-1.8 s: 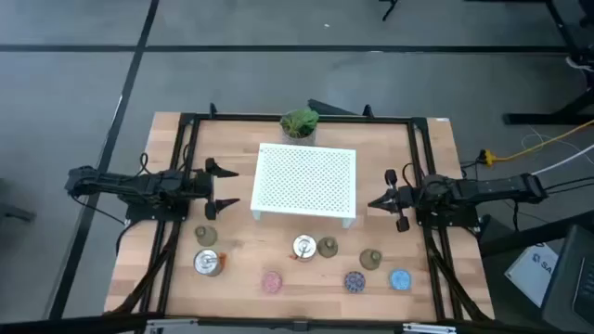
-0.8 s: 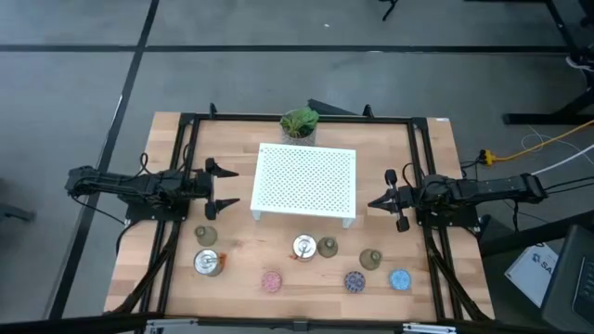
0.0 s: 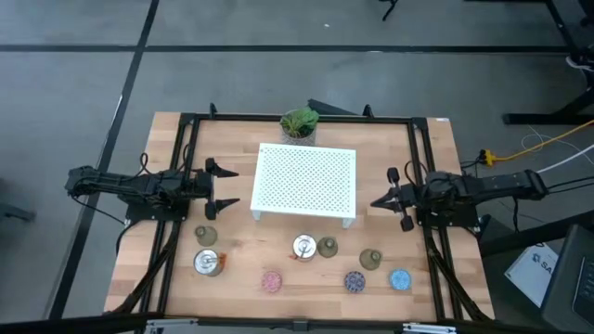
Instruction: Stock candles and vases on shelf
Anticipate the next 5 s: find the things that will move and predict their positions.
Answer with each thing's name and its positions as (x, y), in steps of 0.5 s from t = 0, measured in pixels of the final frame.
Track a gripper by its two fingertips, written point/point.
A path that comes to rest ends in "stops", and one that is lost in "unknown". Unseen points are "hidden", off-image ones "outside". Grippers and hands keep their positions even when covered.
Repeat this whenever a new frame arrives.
robot's right gripper: (371, 206)/(371, 206) (369, 230)/(369, 230) (386, 272)/(386, 272) (372, 270)/(372, 270) (379, 266)/(379, 266) (379, 265)/(378, 264) (381, 267)/(378, 260) (379, 267)/(375, 258) (376, 265)/(373, 257) (376, 259)/(376, 257) (384, 262)/(384, 261)

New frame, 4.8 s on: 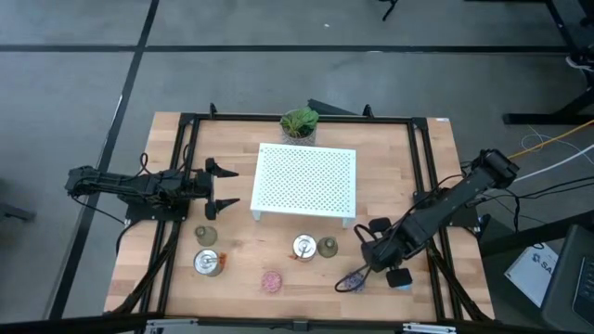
gray-green glass vase: hidden hidden (356, 207) (344, 168) (342, 161) (342, 161) hidden (343, 161) stops
robot's right gripper: (382, 260)/(382, 259) (381, 251)/(381, 250) (365, 201)/(365, 199) (354, 159)/(354, 157) (347, 157)/(346, 156) (348, 158)/(348, 155) (349, 160)/(348, 153) (354, 174)/(353, 165) (362, 222)/(358, 213) (361, 263)/(356, 254) (341, 268)/(336, 259)

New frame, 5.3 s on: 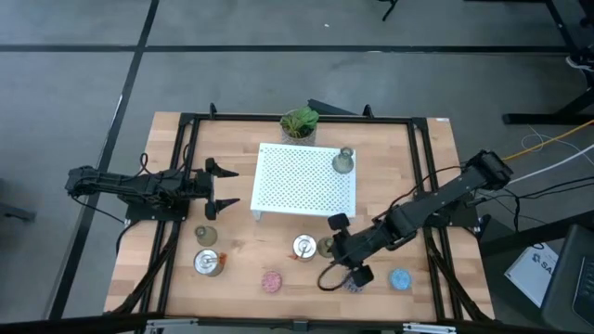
gray-green glass vase: (328, 247) (328, 247) (328, 247) (328, 247) (328, 247) (330, 250) (334, 250) (339, 223) (341, 203) (342, 193) (342, 184)
robot's right gripper: (331, 261)/(328, 252) (331, 254)/(328, 247) (334, 250)/(331, 243) (333, 250)/(330, 243) (333, 249)/(332, 246) (329, 252)/(329, 251) (338, 247)/(338, 246) (346, 220)/(345, 218) (348, 185)/(348, 183) (348, 175)/(348, 174) (347, 180)/(347, 179)

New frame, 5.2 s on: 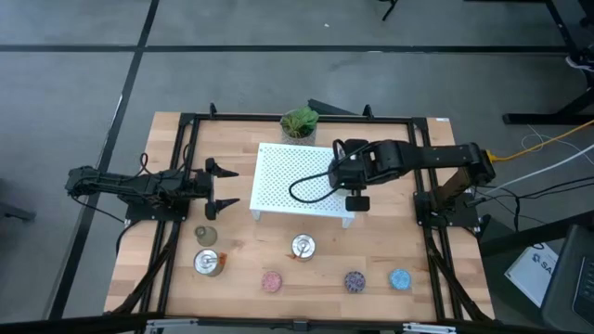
robot's right gripper: (346, 178)/(346, 177) (346, 176)/(346, 174) (345, 177)/(345, 172) (346, 176)/(346, 167) (334, 193)/(333, 182) (337, 228)/(335, 217) (303, 269)/(301, 257) (282, 283)/(281, 272) (270, 268)/(269, 258) (268, 262)/(267, 251) (263, 258)/(263, 247)

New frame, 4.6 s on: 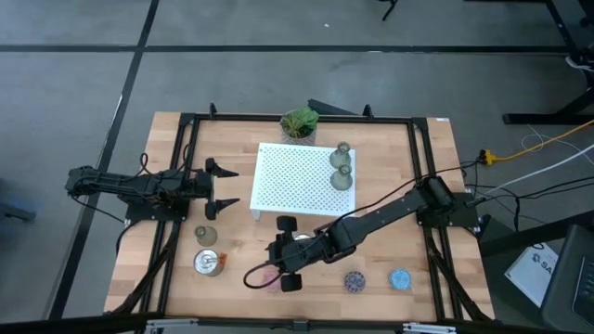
robot's left gripper: (239, 176)/(240, 200) (240, 180)/(239, 204) (237, 200)/(227, 223) (238, 193)/(231, 215) (238, 193)/(231, 215) (238, 194)/(230, 216) (236, 193)/(231, 215) (238, 197)/(233, 219) (237, 198)/(230, 221) (216, 206)/(216, 224) (202, 210)/(203, 228)
robot's right gripper: (267, 261)/(267, 250) (263, 258)/(263, 248) (266, 267)/(267, 257) (258, 268)/(258, 258) (250, 269)/(250, 259) (254, 270)/(254, 261) (268, 287)/(267, 277) (292, 290)/(289, 281) (316, 267)/(313, 258) (321, 264)/(318, 256) (323, 266)/(320, 258)

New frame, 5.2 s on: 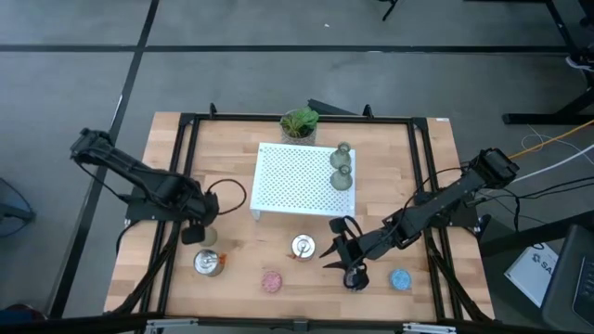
gray-green glass vase: (206, 236) (206, 236) (206, 236) hidden (217, 214) (236, 210) (266, 199) (289, 193) stops
robot's left gripper: (199, 211)/(201, 231) (200, 215)/(202, 230) (204, 224)/(205, 226) (208, 220)/(209, 221) (209, 213)/(210, 215) (226, 204)/(227, 205) (259, 192)/(259, 194) (283, 182)/(284, 184) (284, 181)/(285, 185) (294, 167)/(295, 177) (280, 168)/(281, 179)
robot's right gripper: (324, 266)/(320, 258) (326, 263)/(323, 255) (337, 262)/(333, 254) (353, 259)/(349, 251) (356, 258)/(351, 250) (355, 257)/(350, 249) (352, 252)/(348, 244) (352, 252)/(348, 244) (352, 252)/(348, 244) (353, 255)/(349, 247) (358, 253)/(354, 245)

